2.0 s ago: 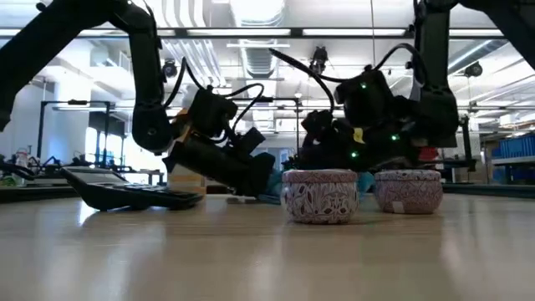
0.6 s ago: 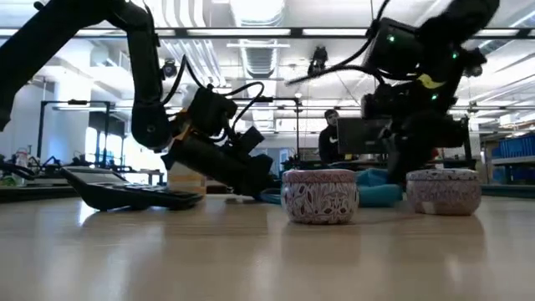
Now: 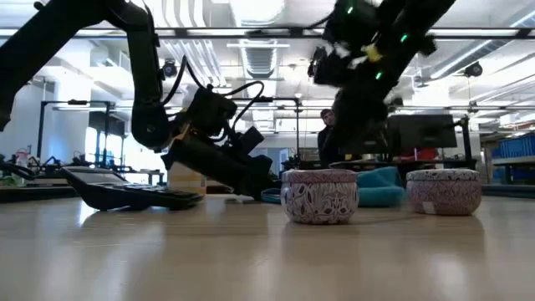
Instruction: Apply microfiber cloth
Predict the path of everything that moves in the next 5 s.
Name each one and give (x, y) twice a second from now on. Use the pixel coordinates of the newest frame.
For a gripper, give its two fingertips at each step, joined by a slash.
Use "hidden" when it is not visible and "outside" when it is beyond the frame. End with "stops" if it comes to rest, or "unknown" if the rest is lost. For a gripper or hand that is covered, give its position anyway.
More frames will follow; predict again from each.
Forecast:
phone in pink case: hidden hidden hidden hidden hidden hidden (304, 174) (316, 166) (308, 176) hidden hidden
left gripper: (284, 200)/(281, 196) (284, 200)/(281, 196) (284, 200)/(281, 196) (283, 200)/(280, 196) (282, 200)/(278, 196) (279, 200)/(277, 196) (277, 200)/(274, 197) (272, 201)/(268, 198) (271, 195)/(267, 192) (267, 194)/(264, 191) (264, 192)/(261, 191)
right gripper: (324, 153)/(334, 156) (400, 184)/(410, 184) (342, 169)/(350, 171) (330, 178)/(349, 180) (320, 184)/(349, 185) (307, 178)/(332, 182) (299, 171)/(317, 176) (311, 163)/(316, 161) (324, 173)/(329, 174) (326, 174)/(344, 176) (328, 176)/(358, 177)

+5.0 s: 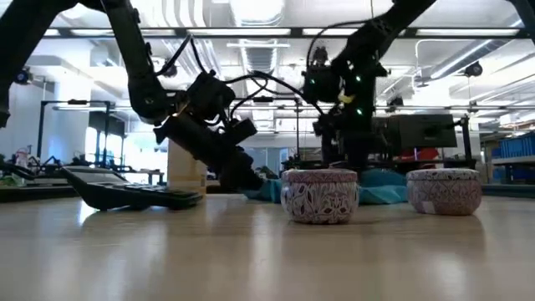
teal microfiber cloth: (330, 189) (330, 186) (329, 185) (331, 187) (323, 188) (317, 188) (318, 188) (320, 188) (321, 189) (325, 190) (328, 191)
right gripper: (328, 176)/(358, 177) (304, 178)/(324, 179) (339, 164)/(353, 164) (345, 172)/(356, 172) (322, 180)/(331, 181) (301, 183)/(309, 184) (295, 181)/(302, 184) (296, 180)/(304, 183) (304, 175)/(313, 179) (326, 166)/(338, 170) (347, 157)/(362, 161)

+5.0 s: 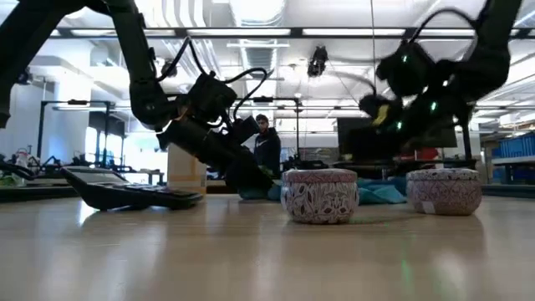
phone in pink case: hidden hidden hidden hidden (368, 171) (369, 169) (353, 147) (321, 143) (289, 138) (363, 120) (456, 133)
left gripper: (265, 194)/(262, 192) (265, 194)/(262, 192) (265, 194)/(262, 192) (265, 194)/(262, 192) (263, 194)/(262, 192) (259, 196)/(262, 192) (236, 194)/(272, 181) (233, 196)/(269, 182) stops
right gripper: (347, 157)/(362, 161) (352, 170)/(377, 172) (351, 178)/(382, 178) (347, 180)/(374, 179) (347, 181)/(369, 179) (342, 182)/(358, 180) (297, 163)/(314, 168) (296, 141)/(308, 144) (294, 120)/(303, 120) (360, 100)/(368, 98) (444, 122)/(452, 115)

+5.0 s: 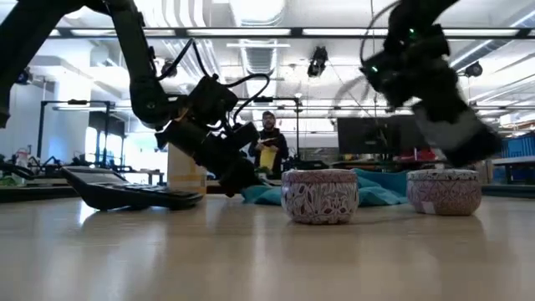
phone in pink case: (456, 133) (484, 149) (505, 163) (511, 171) (513, 175) (514, 178) (514, 180) (514, 181) (514, 184) (513, 191) (512, 198)
left gripper: (231, 197)/(266, 183) (231, 197)/(266, 183) (231, 197)/(266, 183) (231, 197)/(266, 183) (231, 197)/(266, 183) (231, 197)/(266, 183) (231, 197)/(266, 183) (231, 197)/(266, 183) (232, 194)/(266, 180) (235, 176)/(264, 163) (239, 157)/(263, 146)
right gripper: (444, 122)/(452, 115) (470, 145)/(476, 136) (487, 163)/(491, 155) (488, 173)/(493, 165) (489, 177)/(493, 168) (488, 179)/(491, 168) (489, 184)/(493, 168) (489, 190)/(497, 163) (488, 184)/(485, 156) (425, 179)/(428, 164) (362, 175)/(370, 173)

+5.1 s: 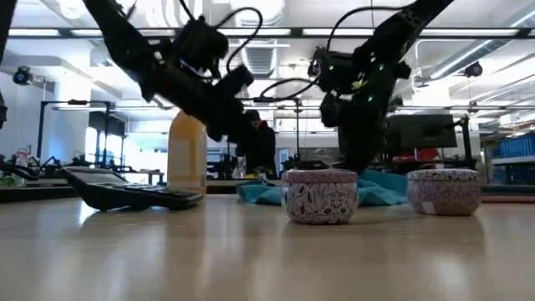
teal microfiber cloth: (327, 189) (318, 189) (318, 183) (396, 170) (408, 152) (395, 156) (365, 164) (288, 162) (219, 160) (214, 162) (216, 169)
left gripper: (240, 154)/(262, 142) (251, 127)/(253, 125) (251, 129)/(252, 126) (241, 140)/(242, 138) (247, 133)/(249, 130) (242, 128)/(244, 125) (217, 134)/(221, 131) (211, 136)/(216, 132) (216, 136)/(221, 130) (216, 143)/(220, 136) (224, 153)/(227, 147)
right gripper: (349, 174)/(359, 175) (310, 183)/(319, 184) (324, 167)/(330, 167) (393, 142)/(399, 140) (394, 116)/(400, 115) (384, 112)/(390, 112) (348, 120)/(353, 121) (270, 112)/(274, 115) (208, 102)/(211, 105) (205, 102)/(211, 106) (217, 110)/(227, 114)

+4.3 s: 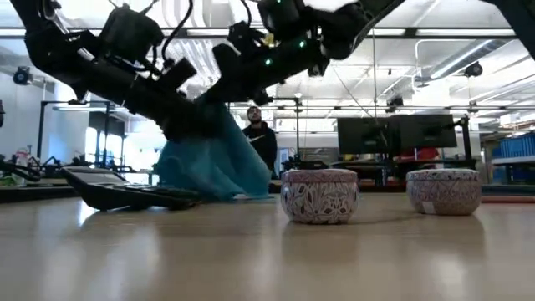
teal microfiber cloth: (214, 160) (215, 166) (216, 173) (217, 180) (199, 179) (181, 179) (163, 178) (162, 176) stops
left gripper: (213, 140)/(217, 132) (221, 149)/(224, 142) (228, 159)/(231, 153) (236, 168)/(238, 163) (212, 169)/(215, 164) (188, 169)/(191, 165) (164, 170)/(167, 166) (168, 152)/(170, 147) (172, 133)/(173, 129) (175, 120)/(175, 115) (173, 125)/(174, 120)
right gripper: (201, 100)/(205, 103) (213, 107)/(221, 111) (225, 114)/(237, 118) (237, 121)/(252, 126) (237, 123)/(251, 127) (238, 125)/(249, 128) (239, 127)/(247, 130) (212, 147)/(219, 149) (185, 167)/(190, 169) (162, 180)/(166, 183) (158, 169)/(162, 172)

